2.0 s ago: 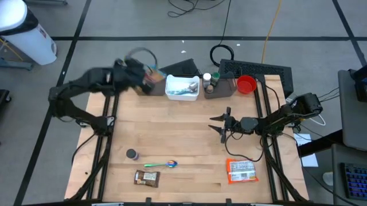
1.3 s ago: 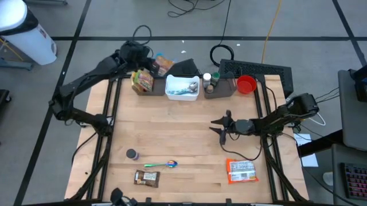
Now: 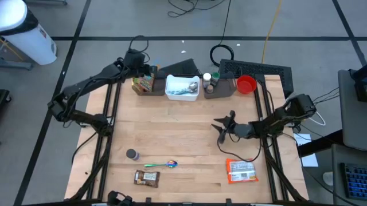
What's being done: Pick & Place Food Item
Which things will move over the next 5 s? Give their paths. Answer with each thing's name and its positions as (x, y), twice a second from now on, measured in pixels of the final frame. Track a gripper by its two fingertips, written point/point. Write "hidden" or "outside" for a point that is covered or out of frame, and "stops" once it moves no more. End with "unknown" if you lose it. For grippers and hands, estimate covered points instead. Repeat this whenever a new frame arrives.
blue and orange snack bag: (154, 69) (145, 68) (146, 70) (146, 71) (147, 76) (148, 77) (152, 79) (156, 80) (158, 80) (152, 79) (150, 80)
robot's left gripper: (152, 68)/(152, 68) (141, 66)/(141, 66) (146, 66)/(146, 66) (146, 66)/(146, 66) (146, 73)/(146, 73) (148, 72)/(148, 72) (152, 75)/(152, 75) (157, 77)/(157, 77) (157, 78)/(157, 78) (151, 75)/(152, 75) (147, 76)/(147, 76)

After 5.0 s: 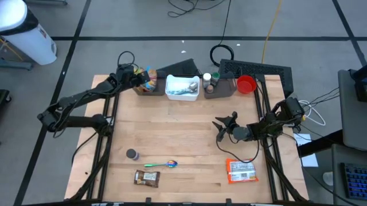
blue and orange snack bag: (150, 80) (151, 81) (151, 81) (157, 80) (161, 82) stops
robot's left gripper: (147, 76)/(147, 76) (148, 82)/(148, 82) (145, 80)/(145, 80) (142, 79)/(145, 78) (140, 68)/(144, 69) (143, 86)/(145, 89) (146, 91)/(148, 96) (151, 89)/(154, 97) (151, 88)/(154, 96) (151, 88)/(154, 96) (153, 91)/(156, 99)
robot's right gripper: (212, 122)/(215, 118) (212, 122)/(215, 118) (212, 122)/(215, 118) (212, 122)/(215, 119) (212, 122)/(215, 119) (212, 122)/(214, 118) (196, 114)/(200, 107) (189, 110)/(195, 100) (189, 109)/(195, 100) (187, 102)/(193, 92) (179, 110)/(182, 99)

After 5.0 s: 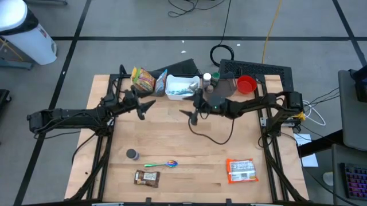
robot's left gripper: (153, 91)/(156, 99) (156, 105)/(156, 115) (156, 112)/(154, 123) (156, 112)/(154, 123) (156, 112)/(154, 123) (156, 112)/(154, 123) (156, 112)/(154, 123) (155, 112)/(153, 122) (156, 113)/(152, 124) (160, 120)/(157, 130) (145, 132)/(142, 141)
robot's right gripper: (179, 110)/(182, 99) (181, 135)/(181, 123) (180, 133)/(181, 121) (180, 122)/(182, 110) (180, 122)/(182, 110) (180, 124)/(182, 112) (180, 126)/(182, 114) stops

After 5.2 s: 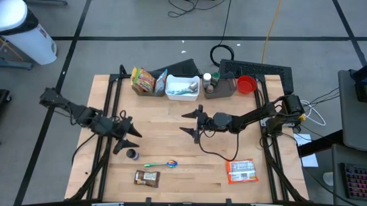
robot's left gripper: (142, 136)/(140, 145) (140, 143)/(138, 153) (132, 142)/(130, 153) (132, 138)/(132, 150) (133, 140)/(133, 152) (135, 137)/(134, 154) (131, 145)/(130, 159) (130, 139)/(132, 150) (129, 140)/(130, 151) (127, 142)/(128, 153) (128, 137)/(130, 148)
robot's right gripper: (180, 128)/(182, 116) (175, 135)/(176, 124) (173, 134)/(172, 123) (174, 137)/(173, 126) stops

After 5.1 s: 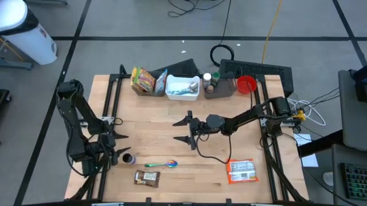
purple spice jar with black lid: (129, 158) (129, 158) (129, 158) (129, 158) (129, 158) (129, 158) (129, 158) (130, 156) (130, 153) (137, 138) (144, 129)
robot's left gripper: (128, 136)/(131, 146) (129, 128)/(132, 139) (127, 136)/(128, 149) (124, 148)/(123, 161) (125, 150)/(127, 163) (127, 152)/(128, 165) (129, 149)/(132, 162) (130, 149)/(132, 158) (130, 146)/(132, 156) (133, 132)/(134, 140) (145, 122)/(147, 131)
robot's right gripper: (173, 137)/(173, 126) (173, 137)/(173, 126) (174, 141)/(173, 130) (175, 147)/(174, 135) (175, 147)/(174, 135) (175, 146)/(174, 135) (175, 146)/(174, 134) (175, 145)/(174, 134) (175, 145)/(174, 134) (175, 139)/(176, 128) (170, 134)/(169, 123)

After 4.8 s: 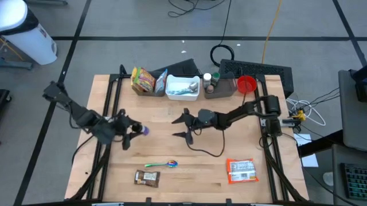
purple spice jar with black lid: (141, 129) (150, 129) (157, 130) (164, 131) (164, 130) (164, 130) (164, 129) (164, 128) stops
robot's left gripper: (141, 124)/(143, 133) (151, 123)/(152, 133) (159, 124)/(159, 134) (166, 125)/(165, 135) (167, 125)/(166, 135) (166, 124)/(165, 134) (166, 124)/(165, 134) (166, 122)/(165, 134) (154, 116)/(154, 128) (159, 119)/(158, 130) (164, 120)/(163, 132)
robot's right gripper: (173, 135)/(172, 124) (168, 137)/(166, 126) (165, 137)/(165, 125) (165, 141)/(165, 128) (166, 140)/(165, 128) (165, 139)/(165, 129) (165, 138)/(165, 130) (165, 135)/(165, 127) stops

